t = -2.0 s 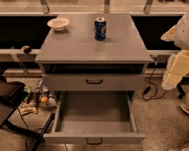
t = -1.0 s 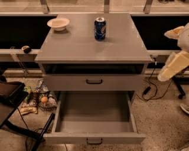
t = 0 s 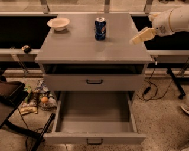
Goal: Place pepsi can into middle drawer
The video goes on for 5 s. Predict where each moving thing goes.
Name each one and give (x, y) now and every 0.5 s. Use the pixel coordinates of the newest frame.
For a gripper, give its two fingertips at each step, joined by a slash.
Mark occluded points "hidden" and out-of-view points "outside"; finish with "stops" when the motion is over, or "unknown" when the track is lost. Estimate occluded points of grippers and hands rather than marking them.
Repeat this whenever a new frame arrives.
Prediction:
blue pepsi can: (100, 29) (100, 29) (100, 29) (100, 29) (100, 29) (100, 29) (100, 28) (100, 28) (100, 28) (106, 17) (119, 1)
robot gripper with yellow fingers: (131, 42)/(149, 17) (124, 38)/(143, 16) (121, 37)/(139, 16) (109, 33)/(125, 15) (100, 30)/(114, 14) (96, 31)/(106, 18) (95, 29)/(101, 22) (96, 29)/(101, 22) (96, 29)/(101, 22) (96, 24)/(102, 16) outside

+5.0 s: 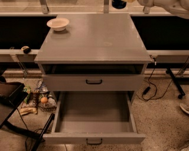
blue pepsi can: (119, 1) hidden (122, 10) (122, 22) (113, 37) (103, 59) (98, 79) (96, 86) (94, 89) (92, 95) (91, 101)
robot gripper with yellow fingers: outside outside (114, 11)/(126, 1) (114, 25)/(126, 13) (105, 40)/(116, 29) (96, 61)/(104, 51) (92, 81)/(99, 72) (89, 89)/(96, 79) (88, 92)/(94, 83) (87, 98)/(92, 88) (86, 104)/(90, 94)

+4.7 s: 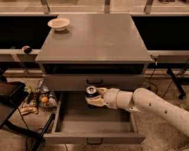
blue pepsi can: (92, 97) (90, 102) (88, 106) (85, 110) (82, 112) (80, 113) (77, 115) stops
robot gripper with yellow fingers: (86, 100)/(92, 90) (85, 106)/(90, 96) (83, 110)/(88, 99) (81, 113)/(85, 102) (79, 115)/(82, 105) (77, 117)/(80, 106) (74, 119)/(77, 108) (74, 119)/(77, 108) (75, 119)/(78, 108) (75, 121)/(79, 107) (77, 124)/(81, 104)

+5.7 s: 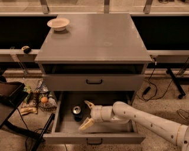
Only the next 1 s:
robot gripper with yellow fingers: (79, 129)/(85, 101) (83, 132)/(88, 101) (86, 134)/(91, 101)

